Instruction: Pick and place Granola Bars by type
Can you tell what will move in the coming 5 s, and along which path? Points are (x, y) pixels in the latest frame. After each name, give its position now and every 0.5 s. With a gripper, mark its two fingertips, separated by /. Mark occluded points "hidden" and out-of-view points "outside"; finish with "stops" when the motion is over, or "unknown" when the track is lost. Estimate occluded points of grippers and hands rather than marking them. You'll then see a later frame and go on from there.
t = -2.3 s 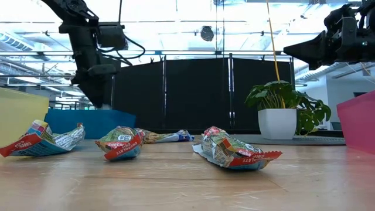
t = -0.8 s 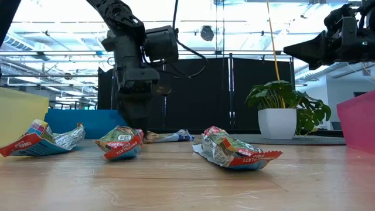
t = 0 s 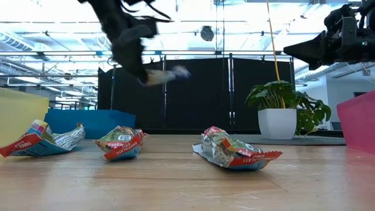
robot's left gripper: (146, 82)/(147, 82) (84, 87)/(85, 87) (78, 114)/(79, 114) (75, 118)/(80, 119) (97, 113)/(103, 111) (142, 30)/(133, 22) (141, 11)/(124, 2) (136, 30)/(120, 17) (121, 56)/(108, 42) (90, 102)/(104, 96) (75, 135)/(92, 133)

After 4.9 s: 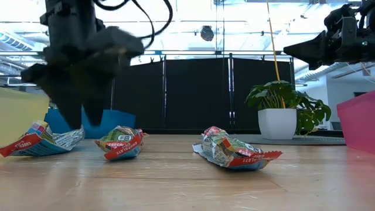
red and blue chocolate chip granola bar: (45, 141) (45, 141) (45, 141) (41, 142) (70, 130) (91, 73) (89, 1) hidden hidden hidden hidden
yellow plastic bin: (22, 120) (21, 120) (20, 120) (17, 120) (14, 120) stops
robot's left gripper: (77, 129)/(94, 126) (71, 125)/(89, 122) (69, 126)/(88, 125) (65, 138)/(85, 138) (81, 144)/(84, 144) (147, 68)/(148, 67) (5, 29)/(5, 29) outside (24, 50)/(24, 38) (146, 88)/(156, 79) (144, 113)/(157, 103)

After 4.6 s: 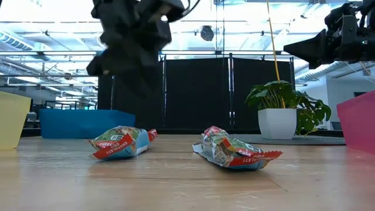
red and blue chocolate chip granola bar: (232, 151) (232, 151) (232, 151) (232, 151) (232, 151) (232, 151) (232, 151) (232, 151) (236, 148) (205, 134) (124, 106)
robot's left gripper: (147, 98)/(157, 90) (139, 114)/(153, 104) (125, 151)/(141, 145) (146, 113)/(147, 112) (37, 18)/(37, 17) outside outside (163, 4)/outside (224, 101)/(232, 84) (210, 155)/(214, 149) (111, 154)/(110, 153)

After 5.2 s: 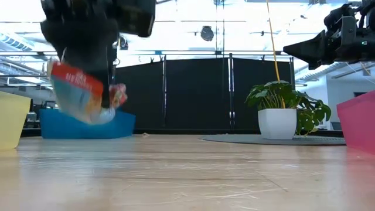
red and blue chocolate chip granola bar: (86, 94) (89, 98) (74, 60) (17, 11) hidden hidden hidden hidden hidden hidden hidden
robot's left gripper: (105, 112)/(105, 111) (108, 98)/(108, 98) (83, 98)/(83, 98) outside outside outside (84, 6)/outside (109, 53)/(109, 47) (115, 53)/(113, 48) (122, 55)/(120, 50) (114, 76)/(112, 71)

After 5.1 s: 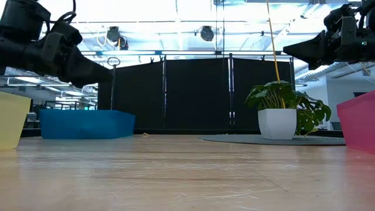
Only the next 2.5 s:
robot's right gripper: (286, 51)/(286, 51) (286, 53)/(286, 53) (294, 59)/(294, 59) stops

